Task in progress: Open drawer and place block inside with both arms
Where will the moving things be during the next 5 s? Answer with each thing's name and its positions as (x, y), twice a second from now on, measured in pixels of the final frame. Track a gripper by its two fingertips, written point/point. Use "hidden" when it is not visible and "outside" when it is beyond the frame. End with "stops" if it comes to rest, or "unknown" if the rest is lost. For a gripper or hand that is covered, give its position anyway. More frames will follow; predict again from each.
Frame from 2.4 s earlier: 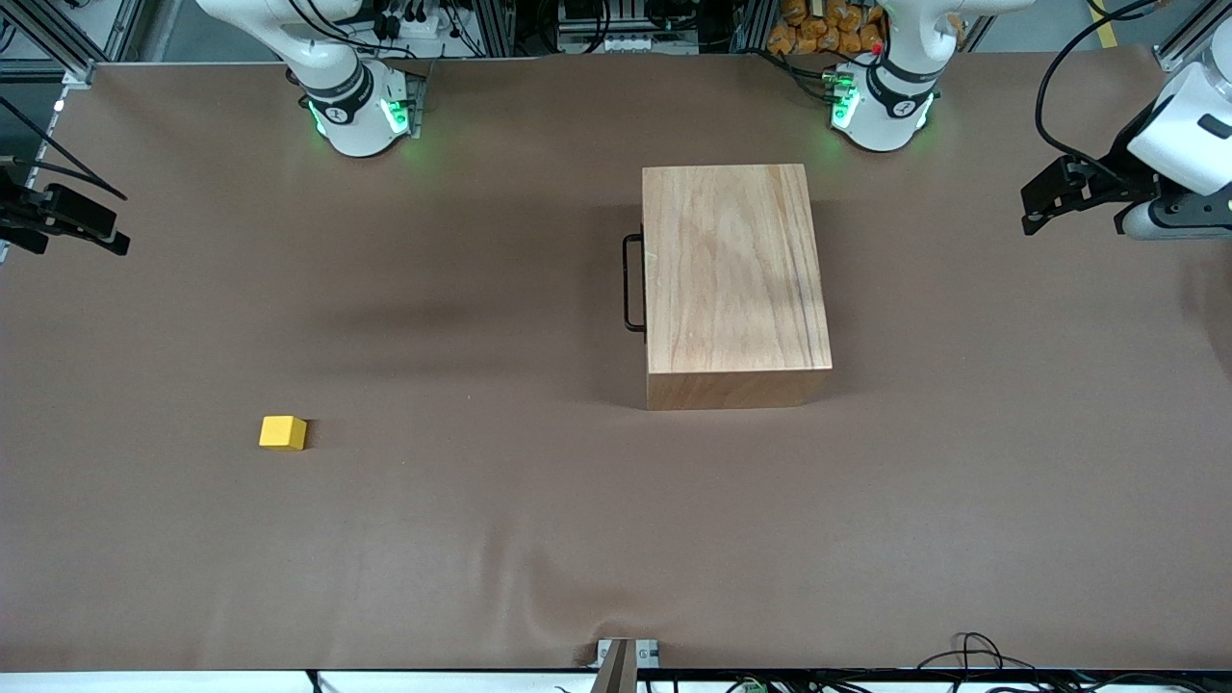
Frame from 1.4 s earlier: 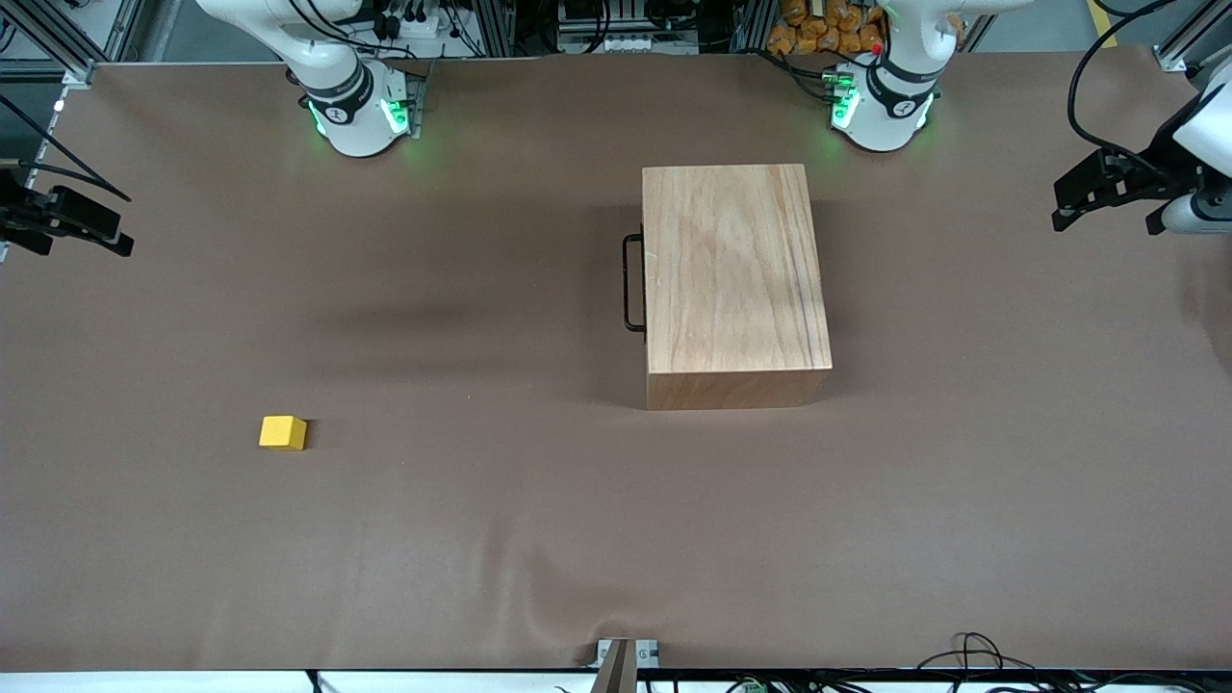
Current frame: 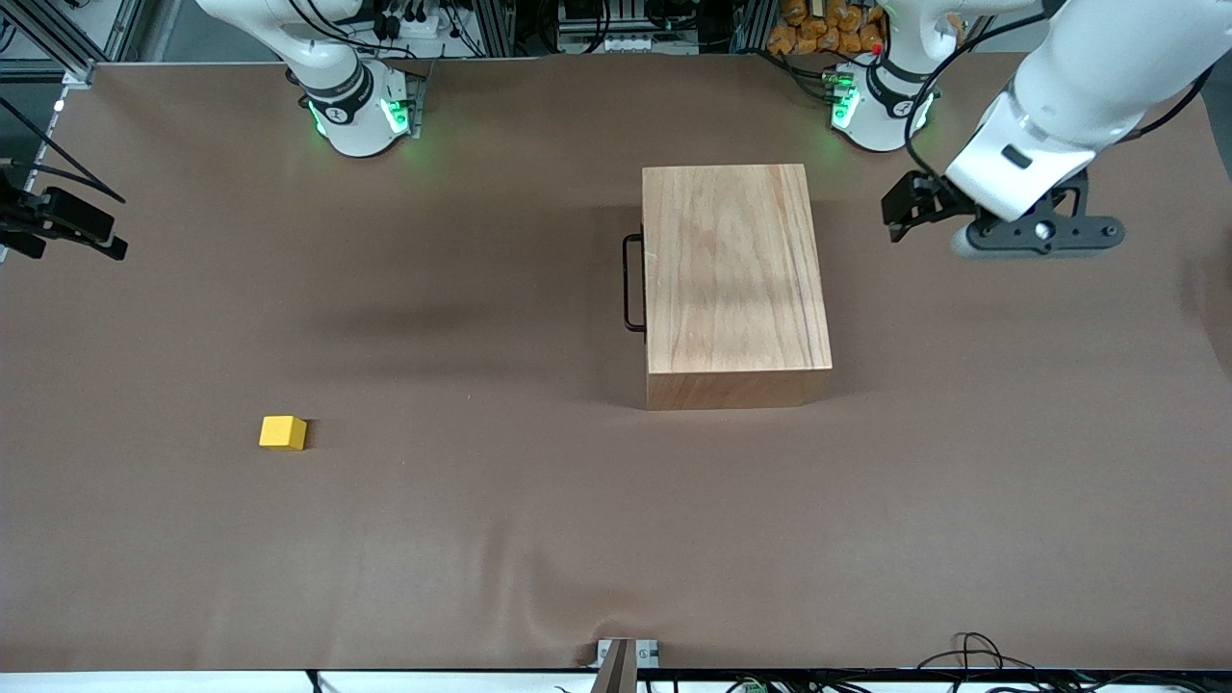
robot's left gripper: (894, 236)/(974, 235) (789, 262)/(864, 250) (675, 275)/(744, 260) (617, 285)/(681, 270) (577, 277)/(636, 261) (564, 278)/(619, 266) (572, 274)/(625, 275) (580, 266)/(631, 268) (578, 275)/(628, 277) stops

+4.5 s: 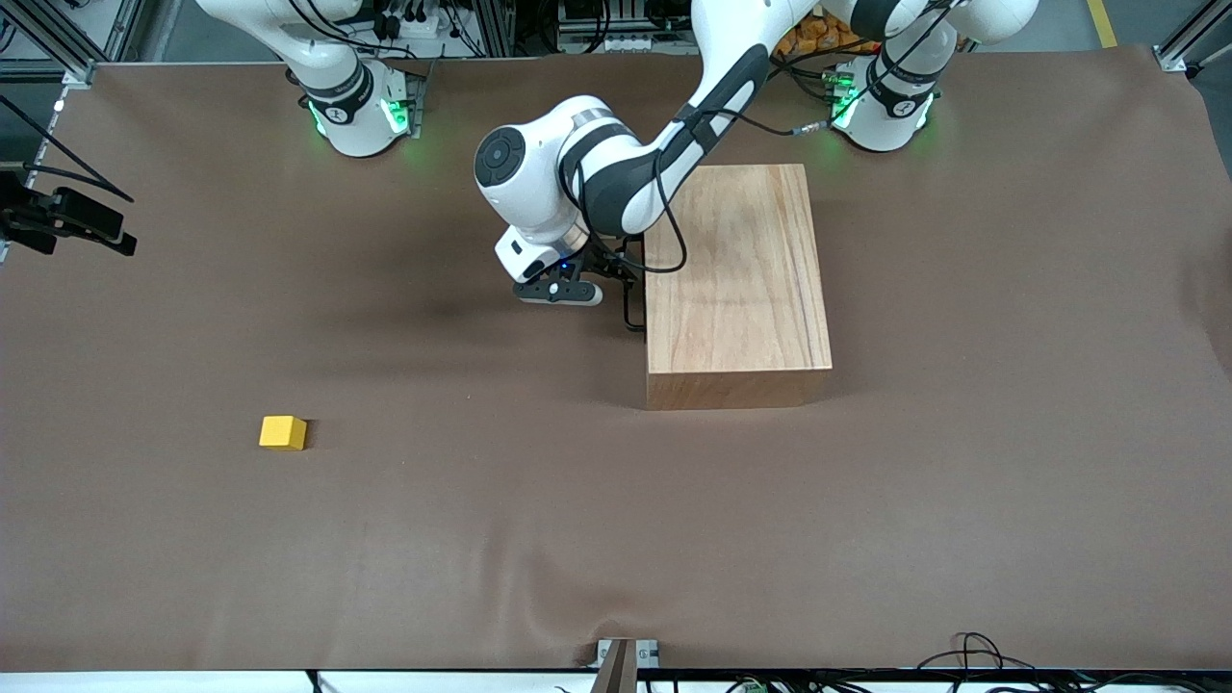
wooden drawer with black handle: (722, 283) (722, 283) (718, 283) (703, 283) (689, 283) (683, 283) (683, 283) (683, 283) (683, 283) (674, 284) (666, 285)
robot's left gripper: (577, 280)/(627, 282) (577, 281)/(627, 283) (573, 282)/(623, 285) (556, 282)/(607, 286) (538, 280)/(590, 286) (526, 279)/(577, 286) (527, 275)/(579, 282) (540, 272)/(591, 275) (535, 276)/(586, 279) (525, 277)/(577, 281) (508, 274)/(560, 280)
robot's right gripper: (57, 247)/(132, 248) (58, 247)/(132, 248) (58, 247)/(132, 248) (58, 247)/(132, 248) (58, 248)/(133, 249) (61, 249)/(135, 250) (105, 292)/(174, 293) (182, 387)/(244, 386) (224, 413)/(285, 409) (234, 418)/(292, 414) (237, 409)/(289, 405)

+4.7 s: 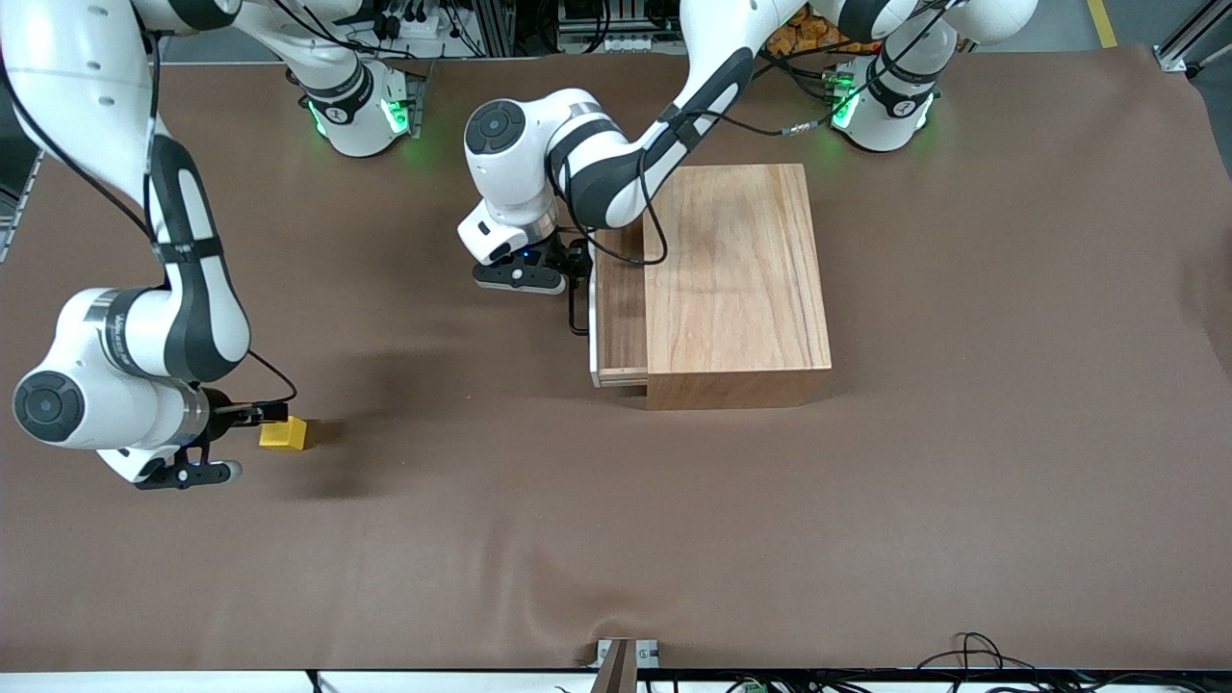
yellow block: (283, 433) (283, 433) (283, 433) (283, 433) (283, 433) (283, 433) (283, 433) (283, 433) (281, 434) (300, 436) (380, 403)
robot's left gripper: (519, 277)/(571, 282) (505, 273)/(557, 280) (498, 269)/(551, 277) (499, 252)/(562, 258) (698, 226)/(776, 209) (1004, 253)/(1086, 228) (1133, 247)/(1221, 233) (1079, 219)/(1165, 211) (1045, 216)/(1126, 213) stops
robot's right gripper: (227, 421)/(283, 415) (245, 404)/(296, 399) (256, 408)/(305, 401) (262, 401)/(311, 394) (265, 408)/(310, 402) (266, 420)/(306, 415) (260, 426)/(301, 420) (255, 439)/(297, 433) (266, 438)/(296, 434) (278, 446)/(308, 439) (358, 437)/(390, 419)

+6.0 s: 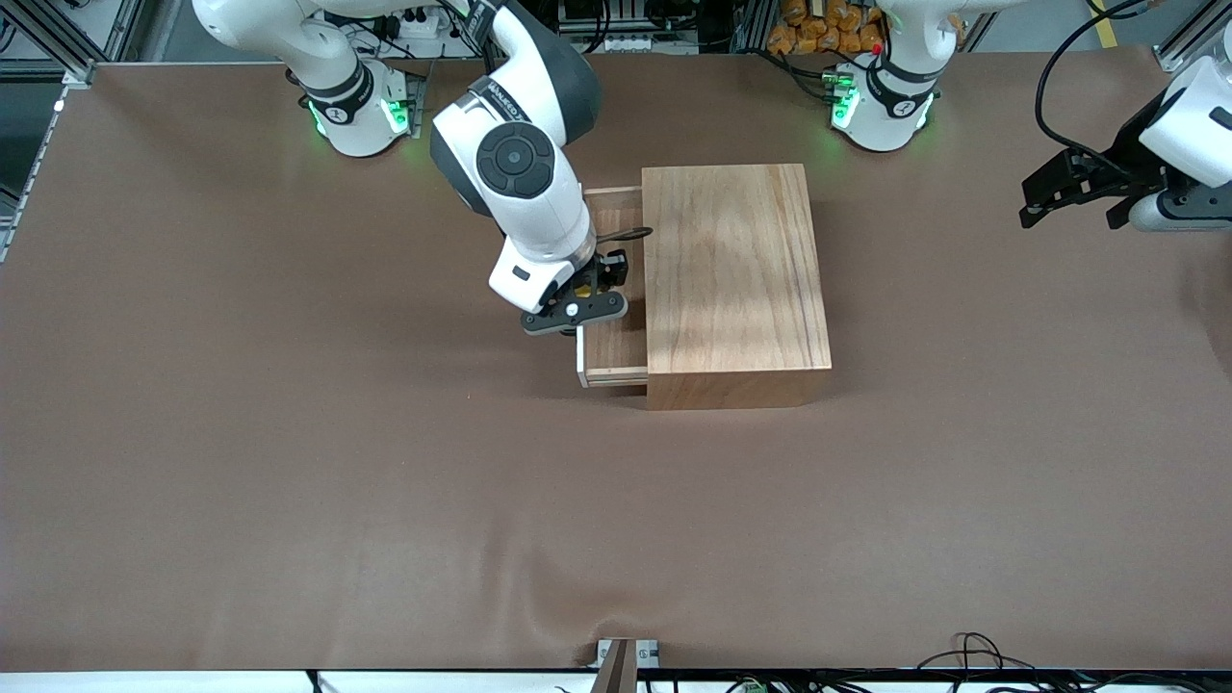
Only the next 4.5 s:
robot's left gripper: (1027, 222)/(1107, 221) (1018, 223)/(1098, 223) (1015, 223)/(1094, 224) (1008, 223)/(1088, 224) (1008, 223)/(1088, 224) (1010, 221)/(1090, 222) (1010, 220)/(1090, 221) (1010, 220)/(1090, 221) (1017, 220)/(1097, 220) (1055, 219)/(1137, 217)
robot's right gripper: (570, 299)/(604, 292) (585, 274)/(619, 269) (586, 281)/(618, 277) (592, 280)/(625, 275) (587, 279)/(631, 273) (578, 279)/(634, 273) (501, 305)/(562, 307) (305, 345)/(370, 342) (99, 286)/(167, 281) (41, 239)/(112, 235)

